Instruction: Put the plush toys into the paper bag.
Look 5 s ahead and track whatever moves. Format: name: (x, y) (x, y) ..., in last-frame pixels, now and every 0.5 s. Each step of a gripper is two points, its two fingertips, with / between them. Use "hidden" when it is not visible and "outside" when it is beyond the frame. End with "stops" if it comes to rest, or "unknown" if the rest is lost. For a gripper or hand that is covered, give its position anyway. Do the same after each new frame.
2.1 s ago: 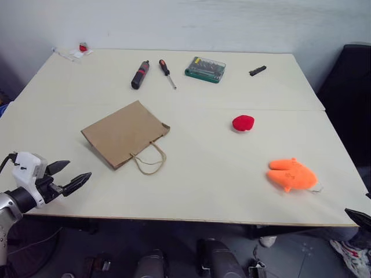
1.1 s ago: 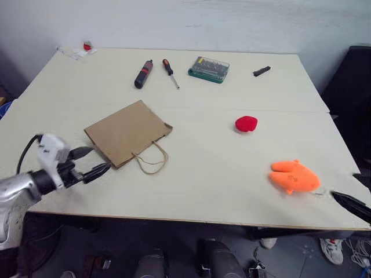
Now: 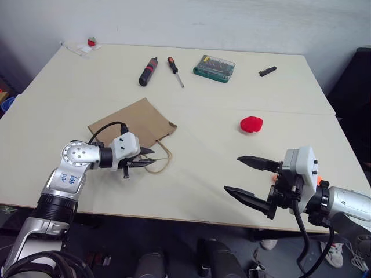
brown paper bag: (132, 131) (144, 140) (169, 154) (166, 153) (164, 143) (163, 143) (162, 146) (160, 145) (158, 145) (156, 145) (151, 142)
orange plush toy: (299, 177) (299, 177) (299, 177) (299, 177) (299, 177) (299, 177) (303, 179) (261, 165) (219, 151) (172, 150) (161, 145)
left gripper: (157, 160)/(155, 152) (173, 151)/(171, 149) (202, 138)/(201, 136) (186, 129)/(185, 127) (152, 95)/(150, 92) (174, 115)/(173, 112) (173, 119)/(172, 117) (173, 118)/(172, 116) (172, 117)/(171, 115) (174, 118)/(173, 116) (170, 115)/(169, 113)
right gripper: (223, 186)/(237, 158) (224, 180)/(236, 158) (207, 160)/(209, 157) (184, 164)/(186, 162) (191, 159)/(194, 157) (241, 146)/(248, 144) (289, 174)/(310, 175) (254, 162)/(268, 160) (219, 151)/(225, 145) (170, 145)/(174, 141) (161, 137)/(164, 133)

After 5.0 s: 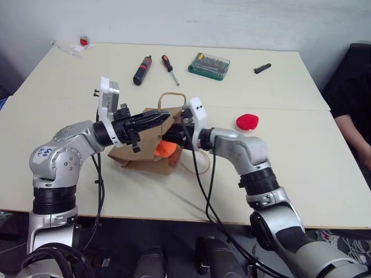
brown paper bag: (151, 142) (155, 139) (155, 139) (153, 139) (153, 139) (149, 138) (144, 140) (148, 138) (148, 138) (151, 138) (173, 133)
orange plush toy: (161, 145) (159, 142) (162, 142) (161, 142) (162, 142) (161, 142) (157, 143) (158, 142) (158, 141) (160, 142) (180, 137)
red plush toy: (248, 122) (250, 123) (250, 123) (245, 120) (223, 119) (169, 122) hidden (158, 130) (158, 130) hidden hidden
left gripper: (170, 115)/(169, 113) (162, 107)/(161, 105) (168, 107)/(166, 105) (168, 107)/(166, 105) (165, 107)/(163, 106) (168, 109)/(167, 108) (171, 113)/(170, 110) (156, 106)/(154, 104) (153, 106)/(152, 103) (155, 106)/(154, 105) (167, 99)/(165, 97)
right gripper: (161, 137)/(164, 133) (257, 171)/(279, 161) (264, 132)/(289, 127) (237, 120)/(248, 117) (218, 123)/(226, 119) (160, 130)/(167, 125) (156, 135)/(163, 128) (175, 134)/(189, 126) (203, 144)/(214, 140) (199, 148)/(202, 147) (221, 125)/(223, 123)

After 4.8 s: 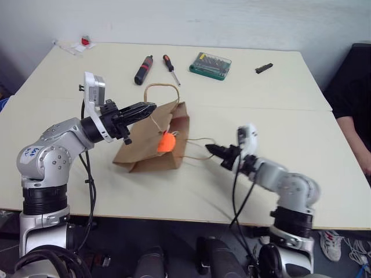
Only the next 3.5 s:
brown paper bag: (155, 138) (201, 125) (199, 126) (202, 126) (201, 123) (206, 124) (227, 139) (242, 155)
orange plush toy: (164, 142) (205, 129) (203, 129) (205, 129) (202, 126) (201, 125) hidden hidden
left gripper: (157, 106)/(155, 104) (182, 88)/(180, 86) (170, 103)/(162, 94) (181, 157)/(169, 138) (195, 147)/(180, 129) (202, 136)/(191, 125) (209, 139)/(206, 136) (220, 151)/(216, 145)
right gripper: (205, 146)/(208, 145) (243, 94)/(246, 92) (237, 107)/(252, 99) (235, 156)/(249, 148) (210, 151)/(217, 147) (200, 148)/(202, 146) (235, 156)/(243, 149) (296, 193)/(321, 169)

